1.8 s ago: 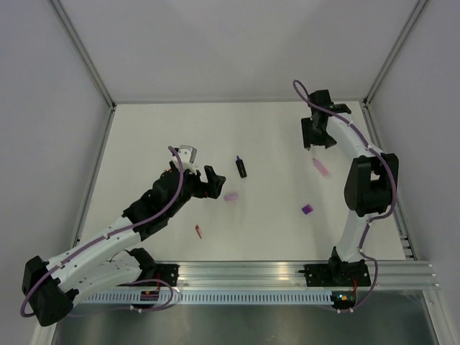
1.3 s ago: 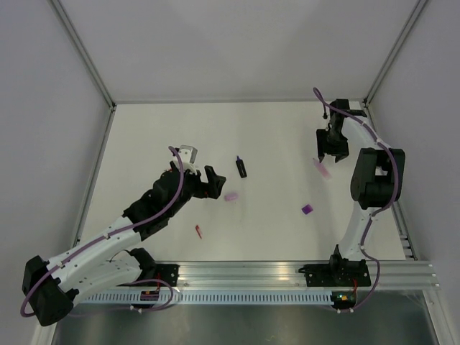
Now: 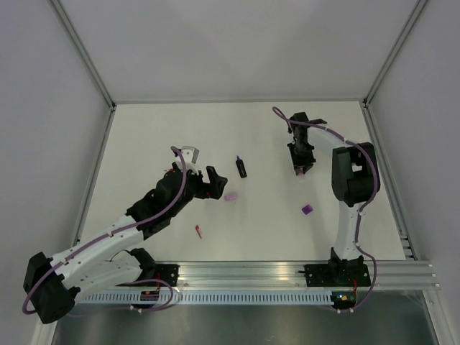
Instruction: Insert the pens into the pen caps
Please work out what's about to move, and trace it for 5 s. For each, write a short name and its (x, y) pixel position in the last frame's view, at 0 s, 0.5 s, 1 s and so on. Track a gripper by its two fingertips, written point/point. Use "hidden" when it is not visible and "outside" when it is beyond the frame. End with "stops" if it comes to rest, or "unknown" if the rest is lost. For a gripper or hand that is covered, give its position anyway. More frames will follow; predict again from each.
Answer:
pink highlighter pen: (300, 166) (271, 176) (243, 187) (243, 185) (244, 186) (244, 193) (243, 200) (245, 200) (253, 192) (278, 176) (283, 178)
robot's left gripper: (204, 175)/(226, 178) (206, 177)/(226, 178) (223, 173)/(240, 174) (233, 176)/(247, 178) (244, 177)/(247, 177) (248, 185)/(249, 186) (247, 196)/(247, 197) (249, 197)/(249, 198) (239, 179)/(248, 186) (217, 185)/(231, 167) (223, 203)/(230, 184)
robot's right gripper: (299, 174)/(304, 173) (267, 178)/(271, 177) (242, 194)/(246, 192) (242, 190)/(246, 188) (239, 191)/(243, 188) (241, 207)/(249, 200) (241, 218)/(243, 211) (237, 216)/(238, 213) (247, 203)/(248, 202) (273, 185)/(274, 184) (277, 188)/(278, 187)

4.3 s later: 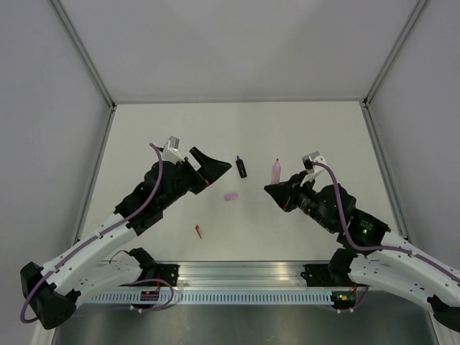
pink highlighter pen: (275, 175) (283, 178) (284, 179) (283, 180) (282, 180) (281, 180) (281, 181) (281, 181) (281, 181) (280, 181) (258, 192)
translucent pink pen cap: (231, 196) (231, 196) (231, 196) (231, 196) (231, 196) (231, 196) (230, 197) (230, 198) (231, 198) (229, 199) (223, 188)
robot's left gripper: (216, 175)/(230, 165) (222, 197)/(231, 178) (228, 203)/(234, 186) (228, 205)/(233, 190) (228, 207)/(233, 192) (230, 205)/(234, 193) (227, 206)/(231, 194) (225, 206)/(229, 195) (228, 206)/(231, 196) (229, 203)/(230, 199) (220, 192)/(222, 187)
robot's right gripper: (268, 186)/(268, 185) (276, 187)/(277, 186) (277, 188)/(278, 188) (276, 189)/(277, 189) (276, 189)/(277, 189) (274, 190)/(275, 190) (274, 190)/(275, 190) (274, 190)/(275, 190) (274, 190)/(275, 190) (274, 190)/(275, 190) (256, 202)/(256, 201)

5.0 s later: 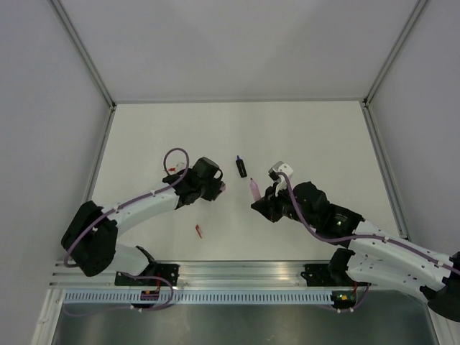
pink highlighter pen: (257, 193) (243, 199) (241, 201) (241, 201) (240, 202) (241, 204) (241, 201) (240, 199) (239, 210) (238, 214) (237, 215)
translucent pink pen cap: (222, 187) (219, 168) (228, 177) (231, 183) (233, 187) (234, 189) (234, 188) (234, 184) (232, 195) (233, 201) (232, 201)
robot's left gripper: (220, 189)/(222, 185) (221, 169)/(224, 167) (230, 177)/(233, 176) (232, 184)/(235, 184) (234, 188)/(237, 188) (235, 191)/(238, 191) (235, 199)/(240, 199) (227, 197)/(237, 203) (227, 186)/(237, 197) (228, 179)/(236, 191) (236, 192)/(236, 192)
robot's right gripper: (254, 204)/(254, 203) (240, 210)/(241, 210) (239, 213)/(239, 212) (239, 213)/(239, 212) (239, 214)/(239, 213) (240, 216)/(241, 215) (239, 211)/(240, 210) (237, 210)/(237, 209) (235, 223)/(235, 222) (234, 226)/(234, 225) (231, 227)/(232, 226)

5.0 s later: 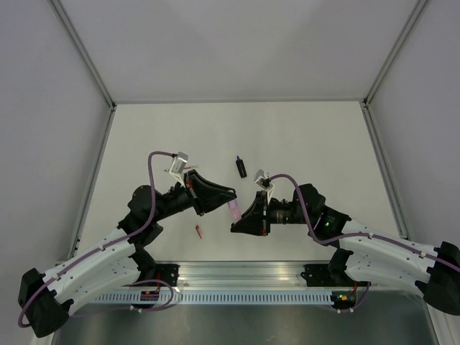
pink highlighter pen: (236, 215) (231, 219) (225, 214) (227, 208) (235, 202) (238, 199) stops
translucent pink pen cap: (231, 201) (224, 206) (218, 201) (222, 196) (233, 191) (238, 188) (237, 187) (241, 185) stops
robot's left gripper: (236, 192)/(236, 193) (229, 197)/(229, 198) (221, 191)/(220, 192) (223, 179)/(223, 180) (240, 180)/(242, 180) (239, 183)/(241, 183) (233, 181)/(239, 179) (216, 171)/(232, 167) (204, 189)/(222, 188) (193, 180)/(211, 179) (189, 178)/(207, 176)
robot's right gripper: (231, 227)/(231, 226) (226, 230)/(227, 229) (221, 224)/(221, 222) (219, 217)/(220, 213) (251, 210)/(263, 197) (258, 202)/(272, 192) (260, 200)/(275, 190) (253, 181)/(270, 175) (232, 153)/(245, 150) (239, 166)/(248, 163) (235, 164)/(243, 162)

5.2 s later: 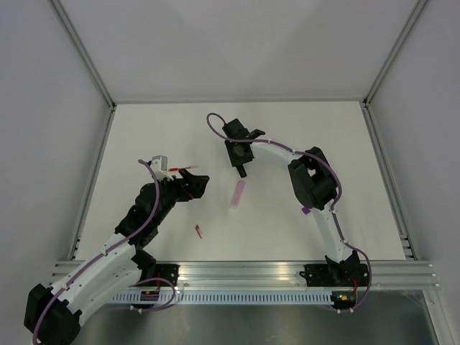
black highlighter with purple tip: (241, 167) (244, 165) (242, 162) (228, 164) (205, 171) (203, 173) hidden (199, 171) (195, 171) stops
robot's left gripper: (189, 178)/(207, 176) (190, 180)/(208, 178) (199, 182)/(216, 182) (205, 182)/(221, 184) (201, 178)/(215, 180) (211, 179)/(211, 180) (214, 181)/(215, 181) (204, 176)/(204, 176) (200, 176)/(201, 176) stops
robot's right gripper: (237, 164)/(243, 162) (242, 163)/(247, 161) (246, 156)/(252, 155) (217, 164)/(223, 163) (202, 169)/(207, 168) (202, 172)/(207, 171) (230, 159)/(246, 159) (302, 181)/(315, 190) (300, 199)/(313, 206) (301, 203)/(313, 211) (298, 199)/(305, 202)

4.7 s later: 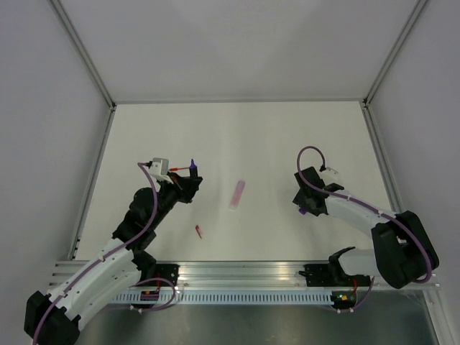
dark purple pen cap: (303, 210) (301, 208) (301, 208) (301, 208) (301, 208) (301, 208) (301, 208) (297, 205) (280, 183) hidden (275, 177)
robot's right gripper: (300, 202)/(310, 208) (282, 192)/(290, 192) (282, 175)/(296, 183) (295, 192)/(307, 206) (297, 195)/(307, 209) (299, 197)/(308, 211) (299, 201)/(306, 214) (298, 202)/(303, 207) (272, 168)/(279, 167) (273, 174)/(277, 168) (273, 178)/(279, 167)

